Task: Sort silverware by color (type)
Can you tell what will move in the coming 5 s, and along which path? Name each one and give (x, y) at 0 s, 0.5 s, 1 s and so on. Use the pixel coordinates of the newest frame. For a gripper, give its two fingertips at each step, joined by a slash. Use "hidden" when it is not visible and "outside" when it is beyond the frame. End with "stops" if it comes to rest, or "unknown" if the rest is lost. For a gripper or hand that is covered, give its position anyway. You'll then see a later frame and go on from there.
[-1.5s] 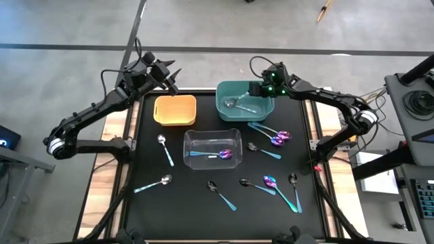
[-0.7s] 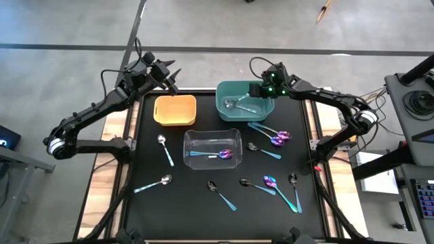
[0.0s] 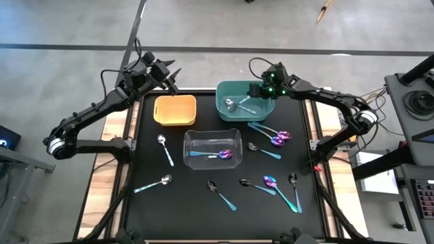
robot's left gripper: (175, 62)/(180, 68) (175, 62)/(180, 68) (175, 62)/(180, 68) (176, 75)/(181, 81) (188, 103)/(191, 111) (194, 127)/(195, 136) (198, 133)/(198, 141) (199, 132)/(198, 141) (198, 125)/(198, 134) (194, 108)/(195, 116) (184, 91)/(186, 99)
robot's right gripper: (246, 94)/(251, 94) (248, 94)/(254, 94) (253, 91)/(259, 90) (246, 98)/(251, 94) (238, 113)/(241, 107) (243, 141)/(245, 134) (258, 155)/(262, 148) stops

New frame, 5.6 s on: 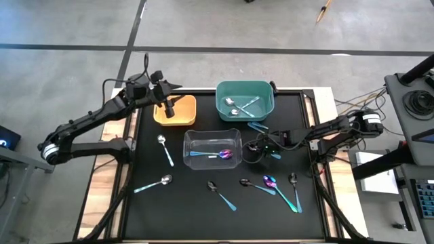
dark spoon with bluish handle: (263, 150) (263, 151) (264, 149) (260, 142) (251, 127) (228, 120) (207, 113) (195, 107) (187, 104) (180, 100) (176, 102)
robot's left gripper: (182, 88)/(184, 95) (182, 88)/(185, 95) (182, 89)/(185, 95) (183, 90)/(186, 97) (185, 95)/(187, 102) (177, 91)/(179, 99) (168, 94)/(170, 102) (163, 92)/(166, 100) (155, 91)/(159, 100) (147, 93)/(151, 101) (147, 93)/(151, 101)
robot's right gripper: (259, 153)/(260, 151) (259, 152)/(259, 152) (257, 147)/(257, 147) (255, 139)/(255, 139) (247, 125)/(247, 125) (221, 116)/(221, 116) (198, 112)/(198, 112) (188, 106)/(188, 106) (179, 103)/(179, 102) (172, 99)/(172, 98) (167, 99)/(167, 99)

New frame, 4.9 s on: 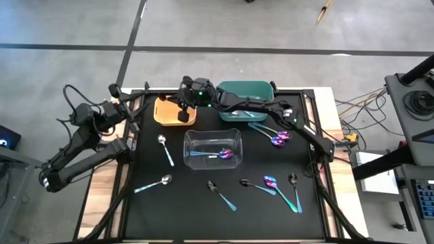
dark spoon with bluish handle: (176, 101) (176, 106) (176, 107) (176, 106) (176, 106) (176, 106) (176, 106) (176, 106) (176, 106) (174, 108) (172, 110)
robot's left gripper: (147, 93)/(151, 101) (147, 93)/(151, 101) (152, 89)/(156, 97) (163, 97)/(168, 100) (157, 98)/(162, 101) (160, 97)/(165, 99) (159, 99)/(164, 100) (162, 100)/(162, 100) (161, 101)/(161, 101) (161, 103)/(161, 103) (161, 106)/(161, 106)
robot's right gripper: (168, 99)/(168, 98) (168, 105)/(168, 105) (169, 106)/(169, 106) (170, 103)/(170, 103) (170, 103)/(170, 103) (170, 103)/(170, 103) (170, 103)/(170, 103) (170, 103)/(170, 103) (170, 105)/(170, 102) (174, 105)/(174, 102) (179, 104)/(179, 102)

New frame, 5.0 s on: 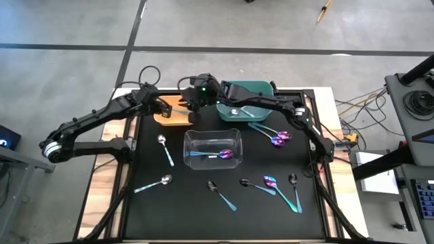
dark spoon with bluish handle: (172, 110) (172, 110) (174, 113) (176, 117) stops
robot's left gripper: (161, 106)/(161, 106) (160, 106)/(160, 106) (160, 108)/(160, 108) (160, 107)/(161, 108) (160, 107)/(161, 107) (177, 94)/(178, 95) (191, 101)/(191, 102) (190, 106)/(190, 106) (186, 105)/(186, 105) (185, 109)/(185, 109) (186, 119)/(186, 119)
robot's right gripper: (179, 104)/(179, 102) (187, 100)/(188, 98) (190, 99)/(191, 97) (190, 99)/(190, 96) (191, 101)/(191, 97) (202, 116)/(203, 113) (216, 140)/(216, 138) (231, 157)/(232, 155) (244, 174)/(245, 172) (263, 178)/(264, 176) (275, 194)/(276, 192)

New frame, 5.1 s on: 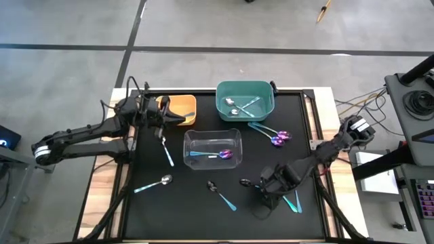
iridescent purple spoon: (279, 192) (279, 192) (279, 192) (279, 191) (278, 190) (277, 188) (275, 185) (264, 173) (254, 161) (245, 153) (241, 151)
robot's right gripper: (276, 196)/(277, 194) (275, 191)/(279, 187) (275, 189)/(280, 184) (274, 187)/(278, 182) (273, 186)/(276, 182) (273, 184)/(273, 184) (272, 184)/(272, 184) (265, 171)/(265, 171) (246, 158)/(246, 157) (232, 149)/(232, 149) (224, 150)/(224, 150)

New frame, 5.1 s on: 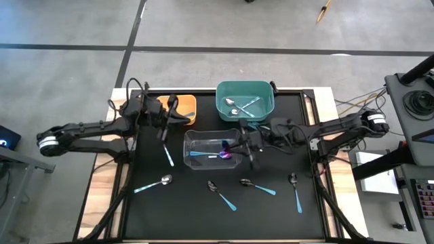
iridescent purple spoon: (241, 150) (239, 153) (239, 152) (239, 152) (238, 152) (234, 150) (228, 145) (222, 140) (213, 134) (210, 132) (212, 129)
robot's left gripper: (191, 120)/(191, 120) (203, 126)/(202, 128) (215, 137)/(210, 144) (225, 150)/(219, 156) (225, 158)/(220, 162) (222, 160)/(222, 160) (223, 155)/(223, 155) (216, 146)/(216, 146) (202, 135)/(202, 135) (201, 133)/(201, 133) (204, 130)/(204, 130)
robot's right gripper: (224, 151)/(224, 151) (221, 157)/(221, 156) (220, 154)/(220, 154) (220, 154)/(220, 154) (220, 154)/(220, 154) (220, 155)/(220, 154) (220, 152)/(218, 145) (224, 143)/(223, 135) (226, 126)/(228, 120) (231, 135)/(233, 128) (226, 137)/(229, 129)

